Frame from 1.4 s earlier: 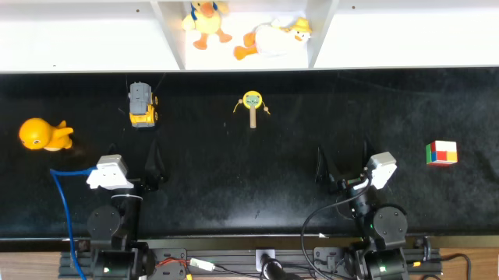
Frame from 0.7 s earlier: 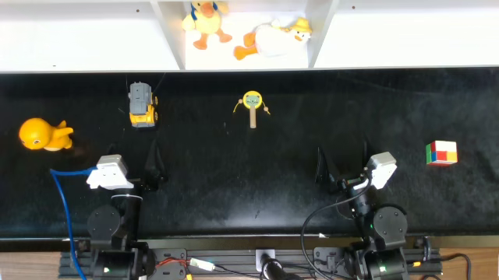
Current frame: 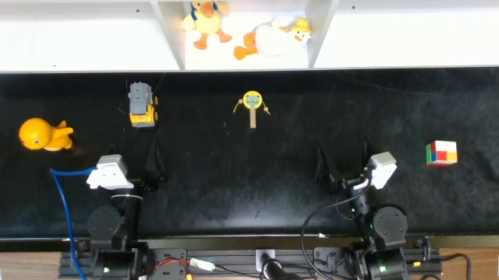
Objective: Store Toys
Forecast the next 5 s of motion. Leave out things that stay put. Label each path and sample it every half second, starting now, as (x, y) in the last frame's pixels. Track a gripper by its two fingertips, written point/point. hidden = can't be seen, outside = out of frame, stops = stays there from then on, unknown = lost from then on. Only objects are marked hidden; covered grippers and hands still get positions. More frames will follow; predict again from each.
orange dinosaur toy: (45, 135) (45, 135) (45, 135) (45, 135) (45, 135) (45, 135) (45, 135) (45, 135) (45, 135) (44, 133) (38, 127)
robot's left gripper: (115, 146)/(154, 142) (115, 146)/(154, 142) (115, 146)/(154, 142) (98, 154)/(139, 145) (40, 159)/(90, 136) (24, 172)/(71, 144) outside/(37, 147) (5, 163)/(46, 141) (13, 154)/(54, 141) (15, 142)/(46, 134) (23, 130)/(35, 127)

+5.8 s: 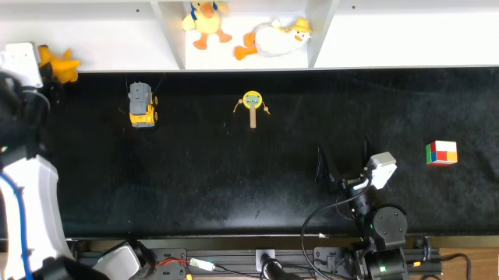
orange dinosaur toy: (50, 63) (50, 54) (51, 44) (51, 35) stops
robot's left gripper: (38, 66)/(47, 65) (41, 55)/(48, 54) (35, 42)/(42, 41) (42, 38)/(48, 37) (29, 40)/(62, 35) (16, 38)/(61, 32) (11, 81)/(63, 72) (97, 104)/(140, 104) (119, 108)/(156, 107) (128, 104)/(151, 103) (130, 105)/(147, 104)

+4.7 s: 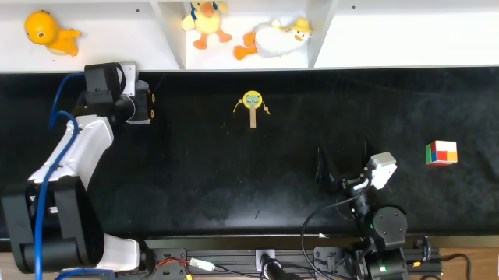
yellow and gray toy truck: (140, 103) (138, 107) (135, 78) (132, 49) (134, 42) stops
robot's left gripper: (130, 102)/(148, 101) (127, 104)/(145, 103) (116, 59)/(137, 59) (119, 42)/(139, 42) (122, 39)/(142, 38) (111, 36)/(151, 35) (95, 50)/(140, 49) (73, 116)/(126, 114) (84, 153)/(134, 151) (92, 144)/(139, 140) (106, 146)/(146, 140)

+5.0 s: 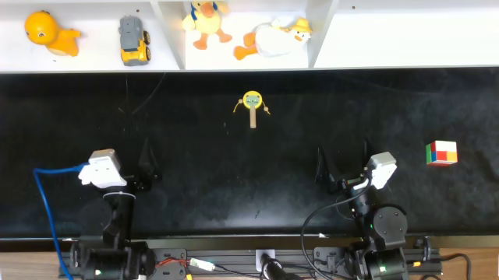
robot's right gripper: (320, 147)/(356, 138) (319, 147)/(356, 138) (319, 147)/(356, 138) (319, 147)/(356, 138) (320, 147)/(356, 138) (320, 146)/(357, 138) (318, 143)/(356, 131) (298, 117)/(340, 103) (251, 131)/(290, 115) (234, 120)/(270, 107) (233, 109)/(265, 102)

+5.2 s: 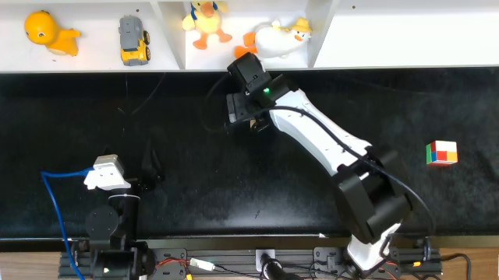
yellow rattle drum: (252, 107) hidden hidden hidden hidden hidden (317, 97) (345, 80) (370, 60) (359, 41) (351, 33)
robot's right gripper: (235, 111)/(264, 105) (233, 121)/(256, 115) (235, 121)/(256, 117) (241, 120)/(252, 118) (248, 122)/(249, 122) (260, 133)/(260, 133) (303, 119)/(303, 119) (359, 115)/(359, 115) (365, 77)/(365, 77) (352, 58)/(352, 58) (345, 46)/(345, 46)

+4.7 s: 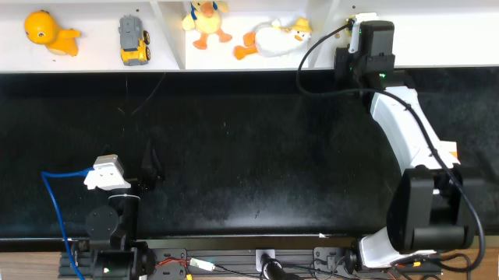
multicolored puzzle cube: (441, 153) (441, 153) hidden hidden (441, 153) (441, 153) (441, 153) (441, 152) (439, 153) (450, 136) (449, 117)
robot's right gripper: (349, 50)/(350, 50) (341, 45)/(345, 45) (331, 60)/(369, 61) (381, 101)/(414, 131) (456, 128)/(466, 171) (445, 130)/(456, 168) (435, 133)/(446, 168) (438, 137)/(444, 157) (437, 143)/(443, 156) (447, 132)/(456, 145) (443, 105)/(460, 113)

